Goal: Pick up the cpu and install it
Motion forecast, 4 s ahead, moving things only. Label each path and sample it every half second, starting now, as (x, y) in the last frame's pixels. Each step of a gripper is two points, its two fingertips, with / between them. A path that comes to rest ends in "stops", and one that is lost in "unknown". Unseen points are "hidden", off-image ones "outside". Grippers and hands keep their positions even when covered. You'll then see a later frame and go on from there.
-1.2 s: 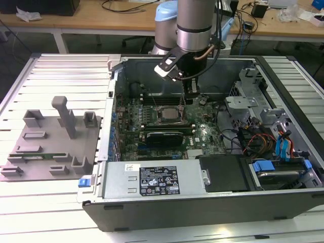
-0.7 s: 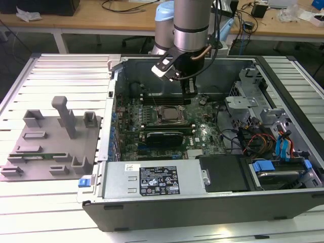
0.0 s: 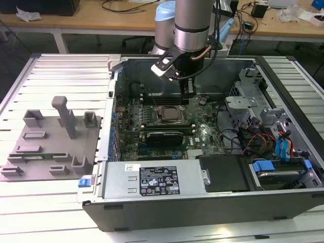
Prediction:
gripper: (184, 104)/(184, 104) (181, 104)/(181, 104) (177, 106)/(177, 105) (175, 108)/(175, 108) stops

